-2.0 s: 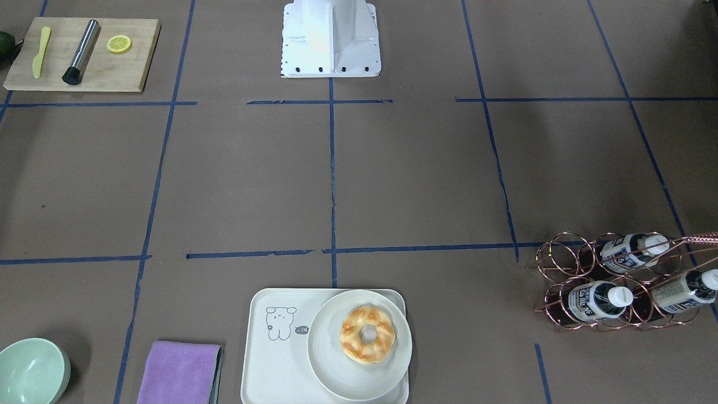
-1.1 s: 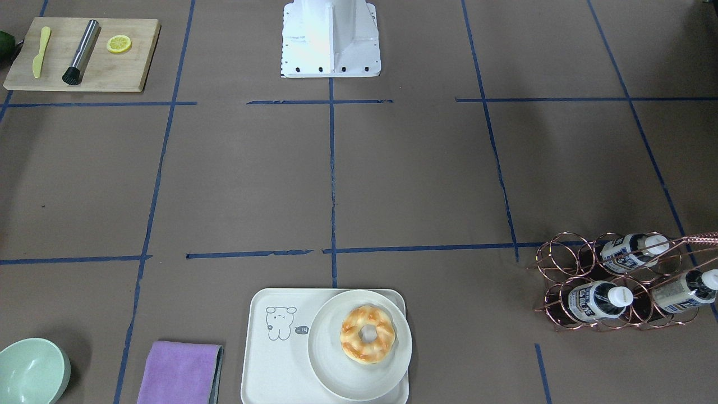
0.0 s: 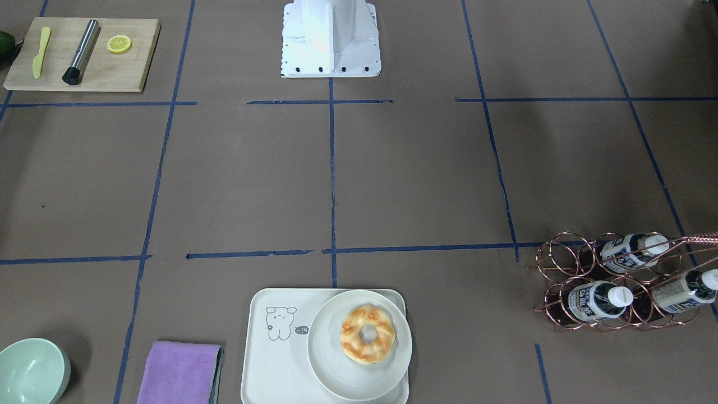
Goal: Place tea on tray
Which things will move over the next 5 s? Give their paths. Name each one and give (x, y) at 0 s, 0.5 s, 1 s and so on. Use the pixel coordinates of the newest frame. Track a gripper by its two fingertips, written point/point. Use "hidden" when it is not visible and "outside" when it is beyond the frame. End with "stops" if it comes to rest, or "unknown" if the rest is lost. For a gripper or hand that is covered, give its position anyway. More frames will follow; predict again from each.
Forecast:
robot's left gripper: outside outside outside outside outside/(715, 147) outside/(679, 162) (689, 184)/(643, 179) (668, 195)/(619, 194) (662, 210)/(613, 211) (661, 221)/(612, 223) (670, 227)/(619, 228)

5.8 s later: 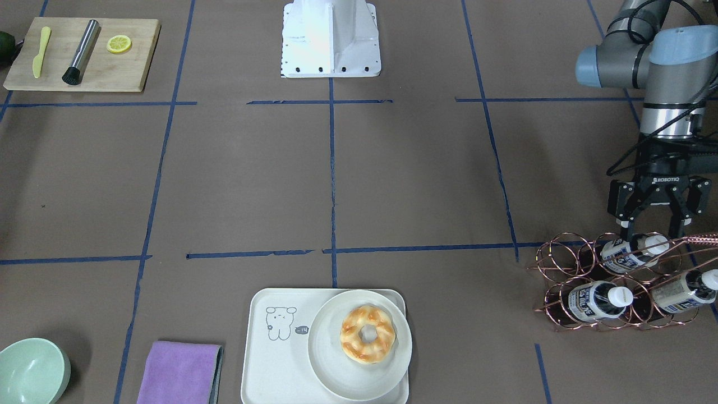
dark tea bottle with white cap: (625, 254) (625, 254) (625, 254) (632, 252) (642, 248) (653, 236) (664, 222) (616, 187) (541, 174) (458, 173) (376, 173)
robot's left gripper: (675, 243)/(630, 245) (678, 248)/(637, 251) (672, 251)/(641, 253) (669, 253)/(651, 254) (698, 249)/(680, 249) (707, 237)/(688, 237) outside (717, 164)/(696, 164) (557, 153)/(537, 152) (428, 150)/(410, 150) (367, 156)/(349, 156)

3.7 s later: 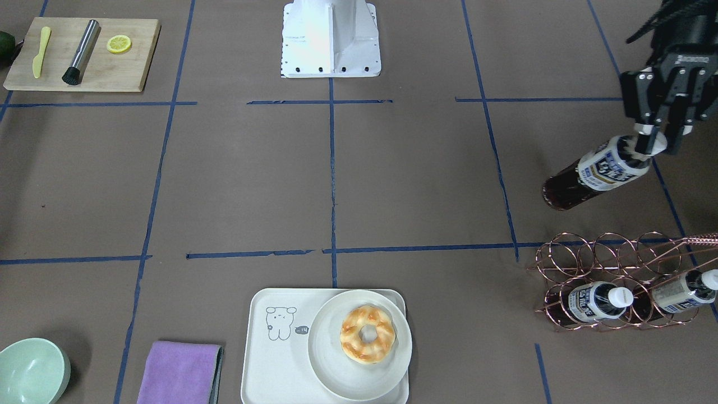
dark tea bottle with white cap: (597, 174) (515, 174) (432, 173) (350, 173) (338, 174) (334, 175) (330, 176) stops
robot's left gripper: (670, 156)/(650, 156) (506, 149)/(486, 149) (402, 152)/(383, 152) (359, 160)/(341, 160) (352, 165)/(335, 165) (350, 167)/(333, 167) (350, 165)/(326, 164) (362, 148)/(311, 145) (394, 136)/(343, 131) (476, 124)/(428, 123) (536, 110)/(489, 113)
robot's right gripper: outside outside outside outside outside outside outside outside outside outside (75, 164)/(16, 171)

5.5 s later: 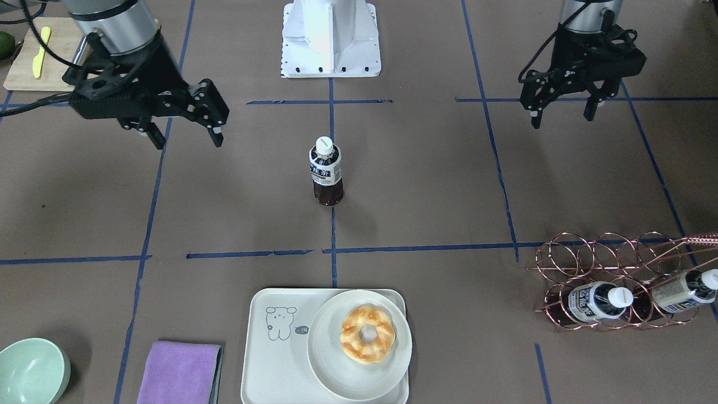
dark tea bottle with white cap: (326, 173) (326, 173) (326, 173) (326, 173) (326, 173) (325, 173) (323, 177) (308, 219) (294, 261) (279, 303) (274, 317)
robot's left gripper: (585, 118)/(536, 125) (660, 127)/(607, 133) outside/(671, 145) outside/(697, 147) stops
robot's right gripper: (218, 147)/(163, 150) (301, 129)/(250, 131) (337, 131)/(289, 131) (343, 141)/(297, 140) (338, 146)/(302, 145) (334, 150)/(306, 149) (330, 150)/(310, 149) (330, 152)/(312, 152) (301, 198)/(281, 198) (287, 282)/(264, 281) (266, 318)/(244, 317)

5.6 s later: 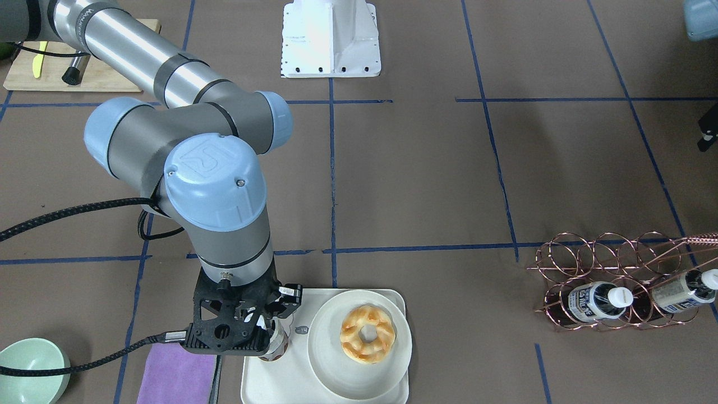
robot's left gripper: outside/(700, 148) outside/(701, 148) outside/(701, 149) outside/(704, 148) outside outside outside stops
robot's right gripper: (268, 327)/(246, 327) (273, 330)/(251, 330) (291, 325)/(234, 328) (220, 294)/(155, 300) (59, 204)/outside outside outside outside outside stops

